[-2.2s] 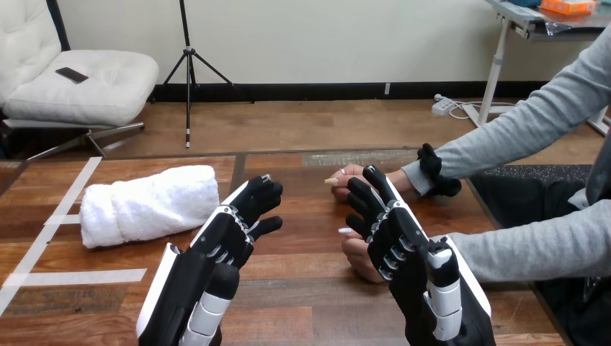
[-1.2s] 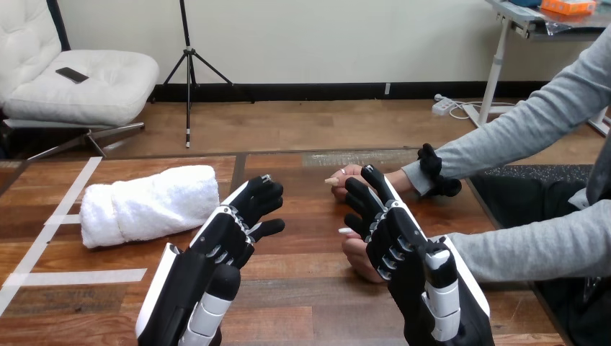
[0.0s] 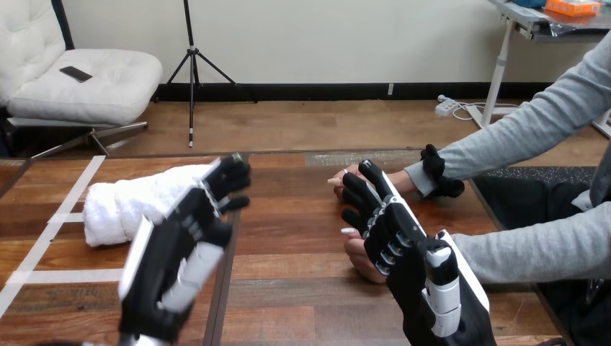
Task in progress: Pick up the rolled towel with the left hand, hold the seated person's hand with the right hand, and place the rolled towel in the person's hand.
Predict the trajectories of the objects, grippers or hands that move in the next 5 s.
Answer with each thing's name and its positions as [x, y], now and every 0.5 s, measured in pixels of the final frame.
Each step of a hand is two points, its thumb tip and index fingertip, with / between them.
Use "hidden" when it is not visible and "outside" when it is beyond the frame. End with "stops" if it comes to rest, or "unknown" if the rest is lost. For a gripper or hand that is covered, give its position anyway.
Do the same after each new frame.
left robot hand: [222, 227]/[238, 158] [223, 199]/[233, 138] [228, 179]/[233, 123] [232, 164]/[228, 114] [230, 147]/[217, 100] [233, 138]/[215, 97] [239, 138]/[214, 100] [244, 143]/[214, 107] [246, 157]/[212, 119] [239, 159]/[202, 121] [230, 157]/[189, 119]

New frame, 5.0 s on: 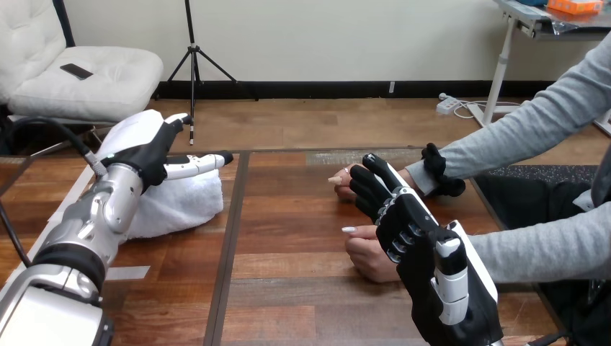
left robot hand: [230, 157]/[189, 119] [218, 160]/[172, 123] [211, 175]/[163, 135] [206, 190]/[156, 148] [202, 205]/[149, 162] [199, 214]/[143, 171] [197, 220]/[142, 173] [192, 228]/[142, 176] [188, 230]/[142, 177] [180, 231]/[142, 176] [170, 233]/[142, 176]
right robot hand: [448, 237]/[368, 157] [448, 237]/[368, 157] [450, 236]/[368, 157] [453, 236]/[369, 156] [455, 237]/[370, 155] [458, 239]/[370, 154] [463, 241]/[372, 155] [474, 243]/[377, 153] [480, 244]/[377, 152] [483, 243]/[377, 151] [486, 243]/[377, 149]

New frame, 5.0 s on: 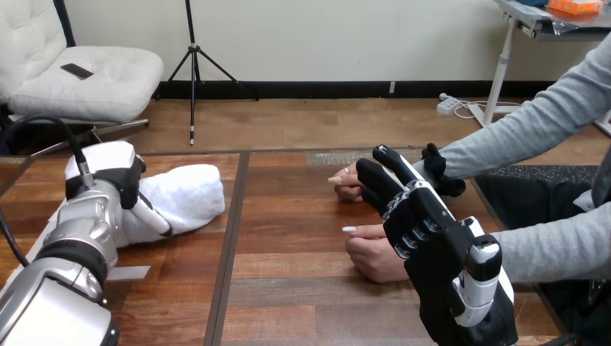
left robot hand: [170, 233]/[142, 176] [168, 231]/[146, 178] [166, 229]/[151, 179] [169, 227]/[156, 182] [170, 228]/[156, 182] [167, 228]/[154, 182] [167, 228]/[148, 182] [183, 224]/[144, 181] [196, 217]/[146, 178] [198, 218]/[147, 178] [203, 210]/[149, 172]
right robot hand: [486, 243]/[377, 149] [487, 243]/[377, 149] [488, 244]/[376, 149] [494, 245]/[379, 147] [494, 245]/[380, 147] [494, 245]/[380, 146] [495, 245]/[381, 145] stops

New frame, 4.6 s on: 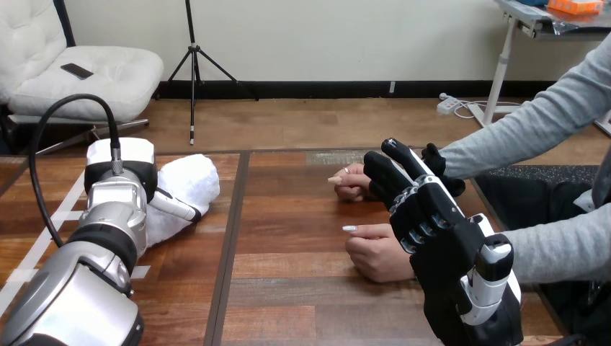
left robot hand: [198, 218]/[147, 178] [204, 208]/[150, 170] [211, 199]/[153, 162] [214, 189]/[152, 153] [214, 184]/[149, 146] [215, 188]/[151, 150] [219, 195]/[156, 159] [223, 203]/[159, 170] [228, 205]/[163, 177] [227, 210]/[164, 178] [217, 209]/[166, 177]
right robot hand: [498, 242]/[387, 142] [498, 242]/[386, 143] [498, 242]/[385, 143] [498, 242]/[385, 143] [498, 242]/[385, 143] [499, 242]/[385, 143] [503, 243]/[387, 141] [513, 245]/[392, 136] [516, 248]/[394, 138] stops

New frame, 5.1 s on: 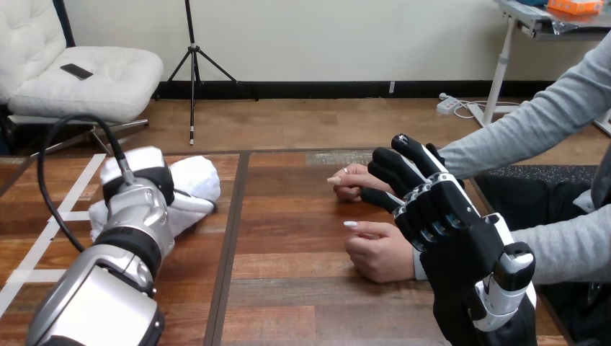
white rolled towel: [157, 205] [160, 211] [168, 218] [176, 223] [185, 224] [192, 226] [194, 224] [193, 219] [192, 215] [190, 211] [188, 210]
left robot hand: [214, 207]/[166, 177] [199, 200]/[170, 178] [202, 201]/[176, 180] [209, 201]/[184, 181] [221, 201]/[195, 181] [231, 202]/[205, 181] [236, 200]/[208, 179] [242, 195]/[209, 176] [250, 187]/[212, 167] [259, 165]/[216, 135] [255, 151]/[205, 98]
right robot hand: [518, 250]/[396, 138] [518, 250]/[396, 138] [519, 250]/[397, 136] [520, 250]/[399, 135] [520, 249]/[400, 134] [520, 249]/[402, 133] [520, 249]/[403, 133] [521, 249]/[403, 133] [522, 248]/[404, 133] [524, 246]/[405, 130] [523, 241]/[404, 126]

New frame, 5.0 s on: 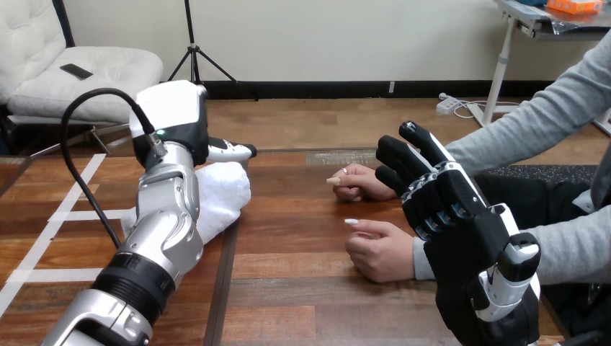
left robot hand: [255, 151]/[205, 98] [253, 148]/[199, 88] [256, 154]/[200, 90] [243, 162]/[184, 108] [233, 173]/[170, 130] [234, 190]/[172, 155] [242, 200]/[177, 168] [249, 211]/[185, 182] [252, 211]/[189, 185] [251, 214]/[192, 186] [249, 219]/[194, 187]

